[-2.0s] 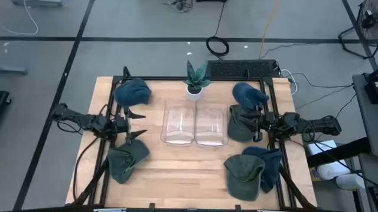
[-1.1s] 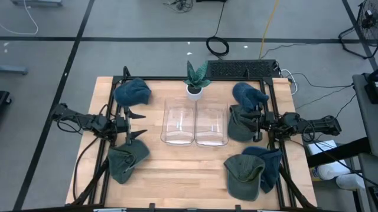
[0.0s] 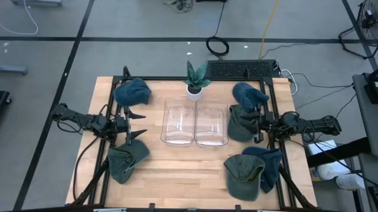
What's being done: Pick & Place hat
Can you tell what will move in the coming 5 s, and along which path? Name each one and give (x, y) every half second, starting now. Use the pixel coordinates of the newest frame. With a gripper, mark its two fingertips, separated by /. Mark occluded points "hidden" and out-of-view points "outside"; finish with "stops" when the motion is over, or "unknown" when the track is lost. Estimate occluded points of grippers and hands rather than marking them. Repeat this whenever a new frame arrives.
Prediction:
robot's right gripper: (239, 124)/(238, 119) (243, 119)/(243, 107) (237, 89)/(244, 80) (251, 64)/(264, 60) (257, 51)/(272, 49) (263, 39)/(279, 39) (263, 40)/(278, 38) (255, 45)/(263, 37) (238, 61)/(245, 51) (238, 77)/(247, 74) (241, 86)/(251, 85)

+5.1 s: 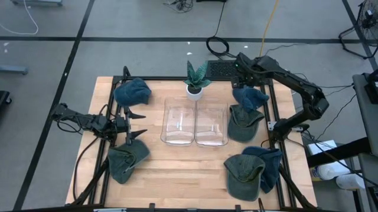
blue baseball cap: (249, 97) (249, 97) (249, 97) (250, 97) (250, 96) (252, 91) (251, 85) (247, 80) (244, 82) (240, 92) (238, 98)
robot's right gripper: (241, 87)/(251, 86) (240, 92)/(249, 92) (240, 95)/(249, 96) (241, 96)/(247, 96) (245, 95)/(245, 95) (246, 91)/(246, 91) (253, 83)/(253, 83) (252, 78)/(252, 78) (250, 87)/(250, 87) (246, 100)/(246, 100) (244, 106)/(244, 106)

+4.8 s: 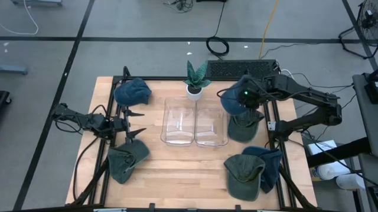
blue baseball cap: (237, 97) (238, 101) (222, 102) (205, 104) (198, 107) (195, 109) (194, 109) (193, 113) (195, 118) (192, 120) (189, 121)
robot's left gripper: (145, 116)/(147, 129) (145, 116)/(147, 129) (140, 111)/(141, 125) (142, 107)/(143, 121) (152, 99)/(155, 113) (170, 108)/(172, 120) (181, 114)/(180, 124) (182, 111)/(180, 123) (182, 105)/(180, 121) (182, 108)/(180, 121) (181, 113)/(177, 126)
robot's right gripper: (244, 104)/(244, 104) (246, 108)/(246, 108) (238, 110)/(238, 110) (217, 109)/(217, 109) (209, 113)/(209, 113) (206, 115)/(206, 115) (205, 117)/(205, 117) (205, 121)/(205, 121) (207, 125)/(207, 125) (204, 128)/(204, 128) (197, 127)/(197, 127)

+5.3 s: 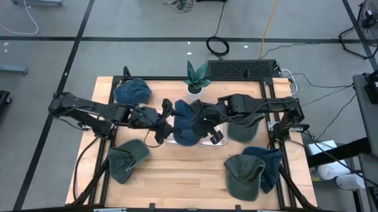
blue baseball cap: (188, 122) (185, 123) (187, 122) (189, 121) (181, 112) (174, 102) (177, 107) (179, 112) (180, 116) (181, 121) (182, 124)
robot's left gripper: (183, 115)/(179, 128) (184, 119)/(181, 130) (180, 121)/(180, 123) (179, 121)/(179, 121) (171, 112)/(171, 112) (166, 104)/(166, 104) (167, 105)/(167, 105) (172, 111)/(172, 111) (173, 116)/(173, 116) (176, 121)/(176, 121) (176, 122)/(175, 123)
robot's right gripper: (194, 127)/(194, 127) (193, 127)/(193, 127) (189, 128)/(189, 128) (189, 126)/(188, 125) (191, 122)/(189, 114) (192, 118)/(191, 106) (193, 110)/(193, 98) (192, 109)/(193, 96) stops

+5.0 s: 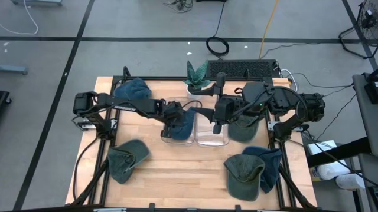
robot's left gripper: (176, 122)/(175, 123) (177, 118)/(175, 126) (170, 106)/(171, 119) (153, 102)/(157, 113) (143, 102)/(149, 112) (143, 101)/(148, 111) (143, 101)/(149, 111) (144, 102)/(149, 113) stops
robot's right gripper: (192, 108)/(192, 94) (192, 108)/(192, 94) (192, 108)/(192, 94) (192, 108)/(192, 94) (192, 108)/(192, 95) (192, 108)/(192, 95) (200, 108)/(200, 96) (223, 118)/(223, 107) (234, 134)/(235, 125) (250, 143)/(251, 134) (257, 150)/(260, 142)

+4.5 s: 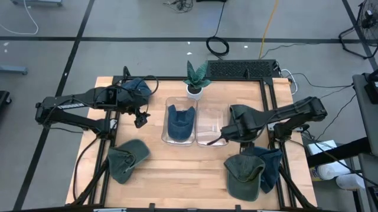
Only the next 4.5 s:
blue baseball cap: (264, 167) (264, 167) (264, 167) (264, 167) (264, 167) (264, 165) (263, 162) (262, 160) (262, 156) (261, 149)
green baseball cap: (244, 177) (244, 177) (244, 177) (244, 177) (244, 176) (244, 175) (242, 173) (241, 170) (241, 167) (242, 162)
robot's right gripper: (250, 143)/(251, 134) (257, 150)/(260, 142) (258, 152)/(260, 144) (258, 154)/(260, 146) (258, 152)/(259, 146) (258, 151)/(259, 147) (259, 149)/(259, 149) (262, 145)/(262, 145) (259, 138)/(259, 138) (259, 134)/(259, 134)

